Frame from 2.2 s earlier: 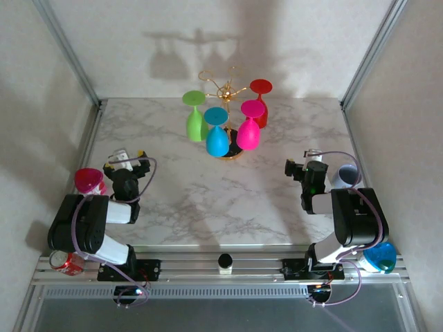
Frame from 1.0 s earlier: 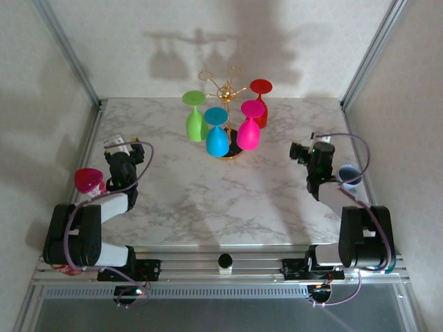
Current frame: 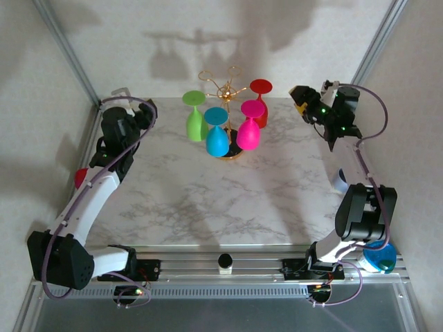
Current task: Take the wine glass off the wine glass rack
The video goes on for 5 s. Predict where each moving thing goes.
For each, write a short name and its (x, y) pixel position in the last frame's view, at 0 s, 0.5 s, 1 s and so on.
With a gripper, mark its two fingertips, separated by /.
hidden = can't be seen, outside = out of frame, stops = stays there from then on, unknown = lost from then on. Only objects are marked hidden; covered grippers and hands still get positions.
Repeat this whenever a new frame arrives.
red plastic wine glass: (260, 104) (260, 104) (259, 104) (258, 104) (259, 104) (259, 103) (258, 102) (258, 101) (257, 100) (254, 99) (252, 98)
robot's left gripper: (132, 106)/(149, 101) (141, 106)/(157, 102) stops
robot's right gripper: (290, 92)/(295, 103) (271, 82)/(274, 89) (269, 85)/(271, 90) (270, 83)/(271, 88) (270, 82)/(271, 86) (269, 83)/(270, 86) (268, 84)/(269, 87) (269, 85)/(269, 85) (269, 80)/(269, 80) (265, 84)/(265, 84) (263, 83)/(263, 83)

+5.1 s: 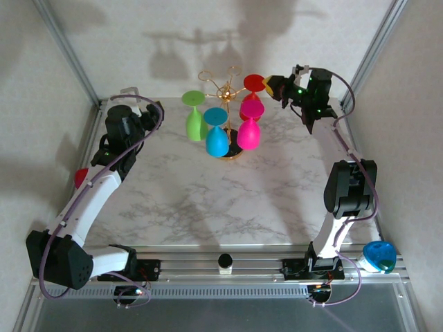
red plastic wine glass: (252, 98) (252, 98) (251, 98) (251, 102) (252, 106) (260, 110) (269, 120) (278, 130) (266, 164) (253, 183) (247, 185)
robot's left gripper: (140, 106)/(157, 103) (139, 107)/(156, 103) (139, 107)/(156, 104) (139, 107)/(156, 104) (137, 107)/(154, 104) (145, 111)/(162, 109) (154, 120)/(171, 119) (160, 131)/(176, 130) (170, 141)/(185, 140) (185, 157)/(200, 157) (178, 166)/(193, 165)
robot's right gripper: (263, 82)/(263, 82) (262, 82)/(262, 82) (261, 81)/(261, 81) (259, 84)/(259, 85) (261, 90)/(261, 90) (269, 93)/(269, 93) (285, 97)/(285, 97) (289, 112)/(289, 112) (276, 149)/(276, 149) (259, 174)/(259, 174) (232, 196)/(232, 196)

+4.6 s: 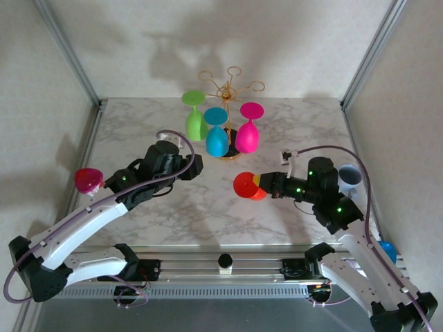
red plastic wine glass: (251, 186) (246, 184) (241, 182) (236, 181) (239, 179) (239, 180) (238, 179) (238, 179) (239, 178) (241, 177) (239, 181)
robot's left gripper: (184, 159)/(199, 158) (178, 168)/(194, 167) (181, 186)/(196, 185) (188, 190)/(201, 187) (197, 194)/(209, 189) (205, 196)/(214, 189) (209, 195)/(217, 187) (212, 197)/(218, 190) (213, 196)/(218, 191) (216, 193)/(217, 192) (215, 198)/(216, 197)
robot's right gripper: (254, 178)/(254, 178) (228, 199)/(228, 199) (223, 196)/(223, 196) (221, 198)/(221, 198) (222, 198)/(222, 198) (220, 199)/(220, 199) (218, 199)/(218, 199) (217, 200)/(218, 200) (217, 199)/(217, 199) (217, 200)/(217, 200) (216, 204)/(219, 200)

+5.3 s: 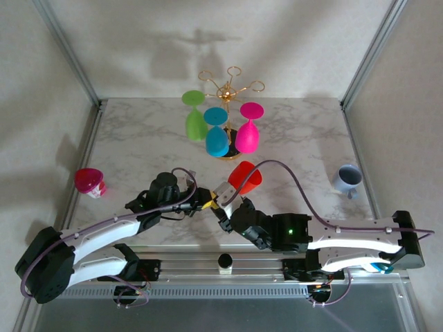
red plastic wine glass: (238, 183) (237, 183) (236, 184) (235, 184) (235, 185) (236, 184) (242, 181) (257, 177) (275, 172) (278, 169) (275, 165)
robot's left gripper: (215, 198)/(215, 197) (216, 197)/(216, 197) (216, 196)/(216, 196) (217, 196)/(217, 196) (217, 196)/(217, 196) (217, 196)/(217, 196) (214, 196)/(216, 194) (204, 186)/(209, 183) (192, 181)/(200, 179) (189, 178)/(197, 176) (187, 177)/(195, 175)
robot's right gripper: (214, 202)/(219, 197) (211, 192)/(220, 186) (229, 175)/(246, 168) (228, 179)/(238, 175) (229, 180)/(235, 178) (231, 180)/(231, 180) (235, 179)/(235, 179) (251, 176)/(252, 176) (269, 168)/(269, 168) (272, 162)/(272, 162) (267, 154)/(267, 154)

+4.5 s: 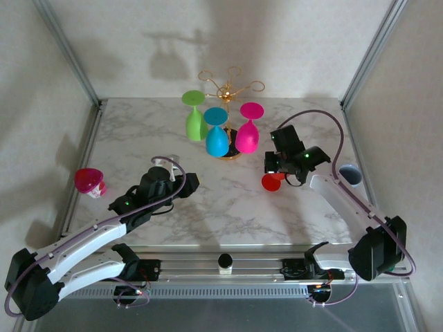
robot's left gripper: (189, 178)/(197, 176) (187, 177)/(195, 175) (187, 177)/(195, 175) (187, 177)/(195, 175) (186, 176)/(194, 174) (186, 176)/(194, 174) (188, 166)/(196, 165) (191, 159)/(199, 157) stops
robot's right gripper: (272, 162)/(272, 162) (267, 154)/(267, 154) (266, 154)/(267, 154) (265, 154)/(267, 154) (263, 154)/(270, 154) (266, 148)/(274, 148) (260, 149)/(271, 151) (259, 135)/(270, 140) (258, 122)/(267, 129) (259, 116)/(266, 122) (258, 111)/(263, 116)

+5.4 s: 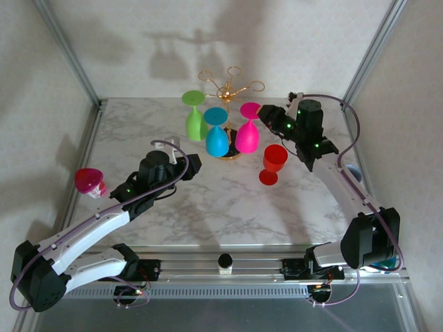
pink plastic wine glass: (249, 129) (247, 127) (254, 121) (253, 119) (250, 116) (249, 113) (247, 112) (247, 112) (245, 113) (242, 114) (240, 117)
robot's right gripper: (258, 111)/(261, 114) (259, 110)/(260, 112) (259, 107)/(259, 107) (258, 107)/(259, 107) (257, 101)/(257, 101) (256, 98)/(256, 98) (255, 96)/(255, 96) (255, 96)/(255, 96) (252, 98)/(252, 98) (248, 97)/(248, 97) (246, 100)/(246, 100)

